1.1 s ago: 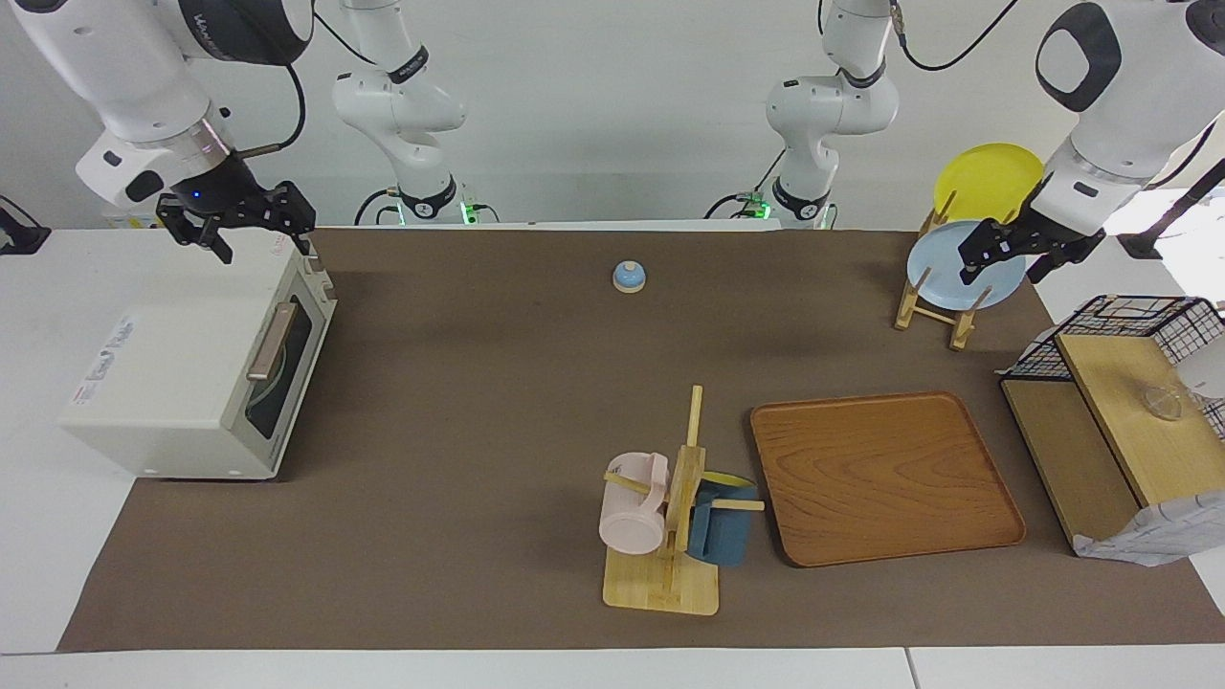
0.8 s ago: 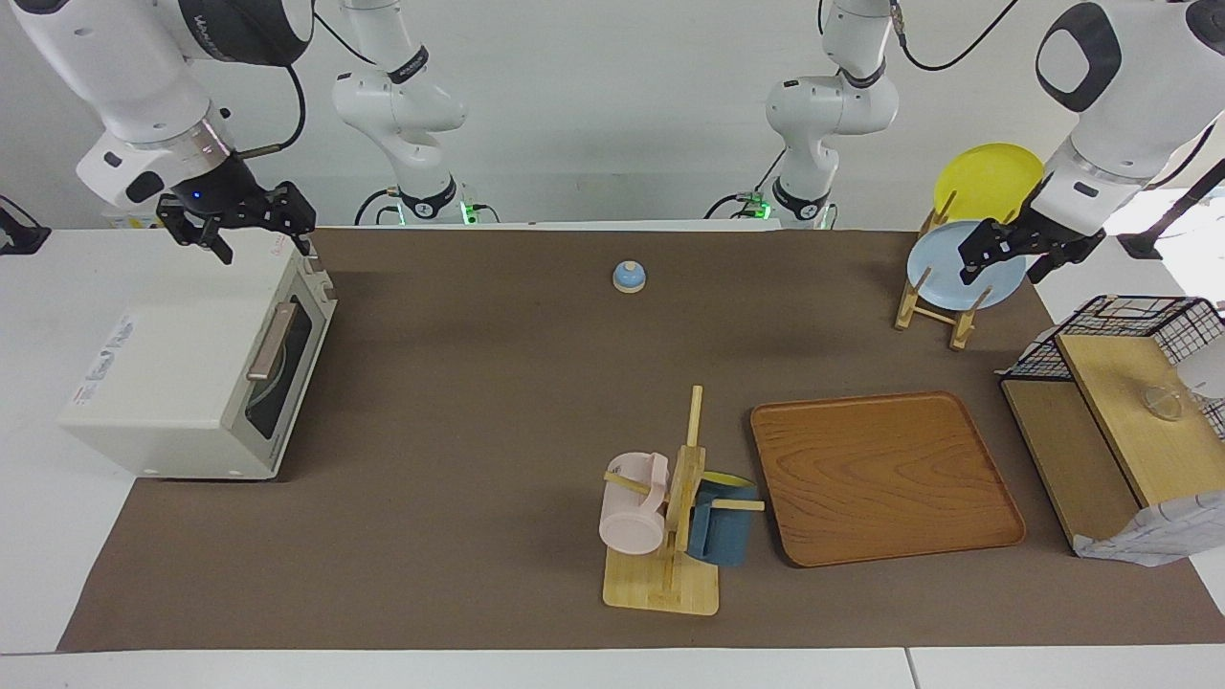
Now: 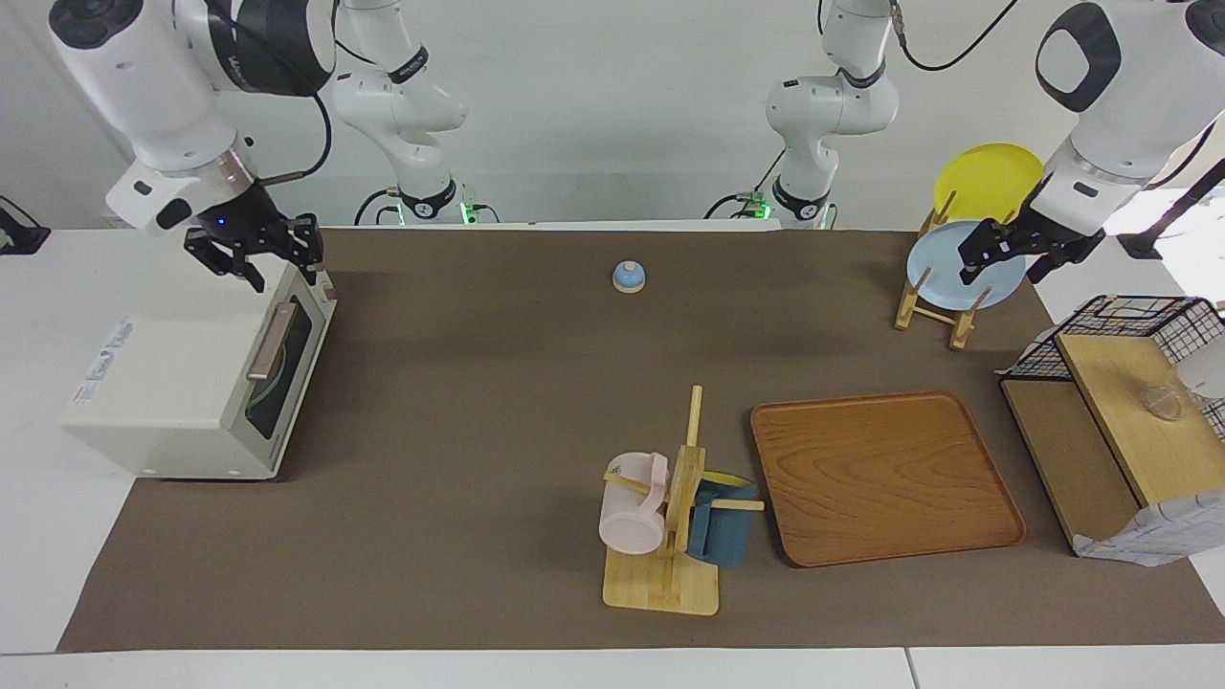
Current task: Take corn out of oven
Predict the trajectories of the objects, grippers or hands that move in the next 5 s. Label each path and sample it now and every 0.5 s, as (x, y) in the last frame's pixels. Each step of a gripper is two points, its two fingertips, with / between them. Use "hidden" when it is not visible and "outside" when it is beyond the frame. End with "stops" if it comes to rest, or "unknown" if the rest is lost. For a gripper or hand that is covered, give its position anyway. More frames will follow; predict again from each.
oven door with glass window: (281, 366) (281, 366) (281, 366) (288, 369) (321, 383) (345, 395) stops
light green plate: hidden hidden hidden hidden (261, 370) (275, 373) (279, 375) (287, 377) (286, 378) (328, 378) (484, 364)
yellow corn cob: hidden hidden hidden hidden (254, 368) (278, 369) (281, 369) (281, 373) (281, 374) (323, 373) (472, 360)
robot's right gripper: (260, 286)/(310, 280) (289, 323)/(289, 323) (278, 329)/(278, 329) (276, 334)/(277, 334) (363, 365)/(364, 365) (399, 406)/(399, 406) (391, 397)/(421, 394) (327, 365)/(365, 365) (328, 380)/(356, 378) (353, 376)/(356, 375) (546, 344)/(548, 344)

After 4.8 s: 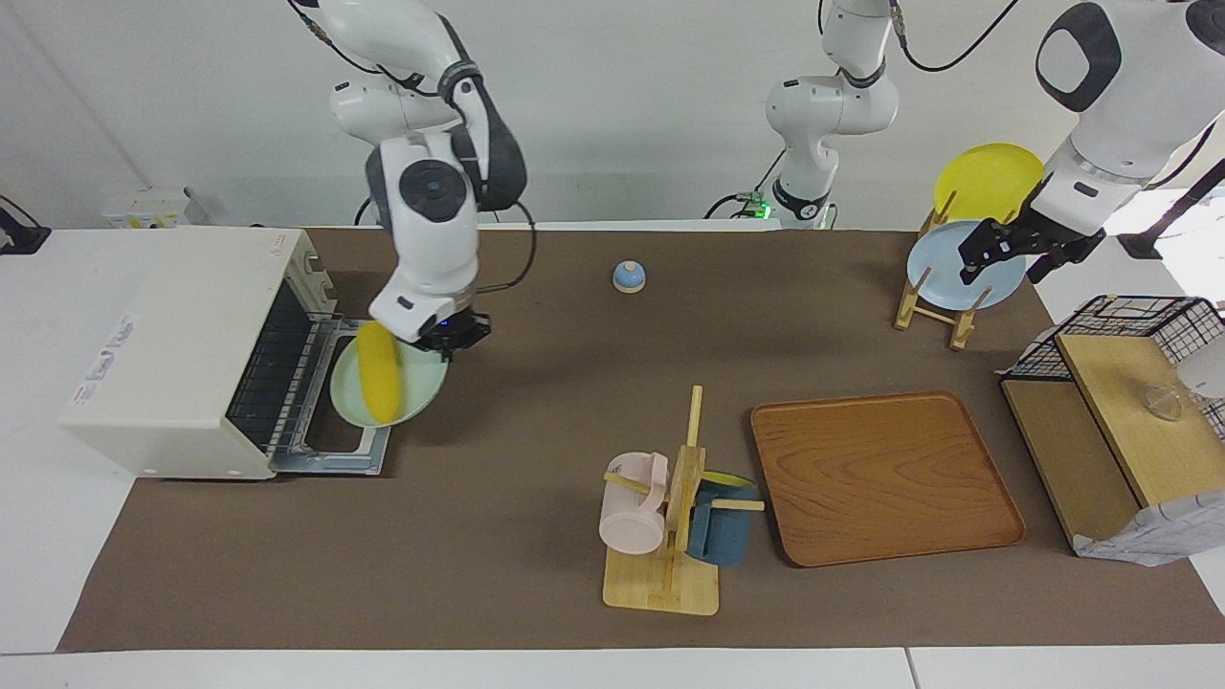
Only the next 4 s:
oven door with glass window: (346, 396) (346, 396) (346, 396) (346, 396) (346, 396) (346, 396) (345, 394) (334, 389) (310, 381)
light green plate: (389, 377) (577, 355) (608, 370) (634, 383) stops
yellow corn cob: (379, 371) (565, 352) (607, 367) (637, 378) (629, 378) (632, 380) (754, 407) (884, 444) (861, 467)
robot's left gripper: (969, 278)/(1032, 276) (969, 278)/(1032, 276) (964, 278)/(1027, 276) (781, 319)/(837, 319) (642, 366)/(692, 363) (608, 384)/(648, 381) (707, 414)/(736, 405) (867, 458)/(899, 452) (907, 390)/(967, 382)
robot's right gripper: (447, 358)/(448, 358) (643, 359)/(645, 359) (690, 381)/(697, 382) (589, 388)/(613, 391) (449, 402)/(449, 402) (419, 410)/(419, 410) (405, 409)/(405, 409) (393, 398)/(394, 398) (319, 358)/(324, 357)

